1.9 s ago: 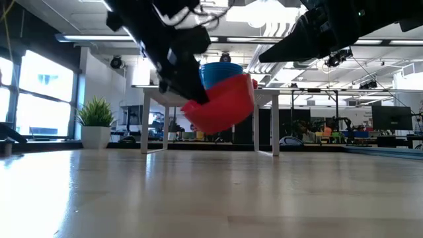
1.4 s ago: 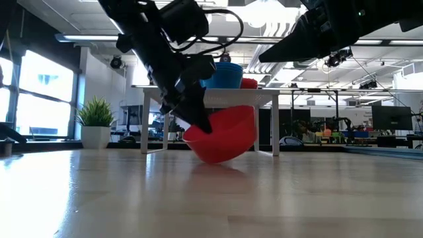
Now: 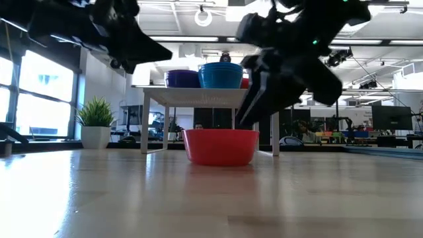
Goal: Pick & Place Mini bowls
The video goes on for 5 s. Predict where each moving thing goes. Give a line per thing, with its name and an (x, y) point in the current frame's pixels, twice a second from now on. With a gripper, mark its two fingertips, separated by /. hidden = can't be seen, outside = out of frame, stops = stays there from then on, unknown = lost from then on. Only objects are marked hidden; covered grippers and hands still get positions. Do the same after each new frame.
red mini bowl: (221, 147) (236, 147) (245, 147) (243, 147) (246, 114) (256, 32) (252, 33) (246, 56) (242, 71) (241, 75) (240, 77)
robot's left gripper: (173, 56)/(173, 56) (153, 53)/(153, 53) (152, 59)/(152, 59) (151, 58)/(151, 58) (149, 61)/(149, 61) (143, 53)/(143, 53) (150, 44)/(150, 44) (150, 53)/(150, 53) stops
robot's right gripper: (245, 122)/(240, 118) (235, 146)/(233, 144) (246, 120)/(239, 115) (273, 144)/(261, 138) (262, 147)/(261, 146) (266, 33)/(265, 33) (245, 27)/(245, 27) (238, 57)/(238, 57) (236, 68)/(236, 68) stops

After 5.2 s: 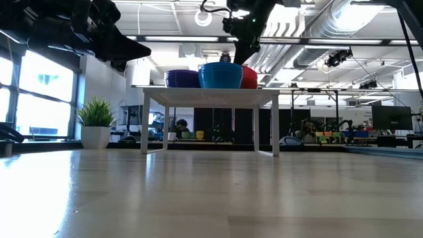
robot's left gripper: (150, 51)/(150, 51) (150, 51)/(150, 51) (149, 55)/(149, 55) (148, 58)/(148, 58) (137, 50)/(137, 50) (128, 46)/(128, 46) (123, 64)/(123, 64) (115, 68)/(115, 68) (115, 71)/(115, 71) (115, 88)/(115, 88) (115, 88)/(115, 88)
robot's right gripper: (235, 69)/(235, 69) (235, 71)/(235, 71) (232, 69)/(233, 70) (221, 49)/(221, 49) (256, 33)/(256, 33) (307, 50)/(307, 50) (321, 63)/(321, 63) (322, 68)/(322, 68) (319, 77)/(319, 77) (318, 81)/(318, 82) (318, 81)/(318, 81)

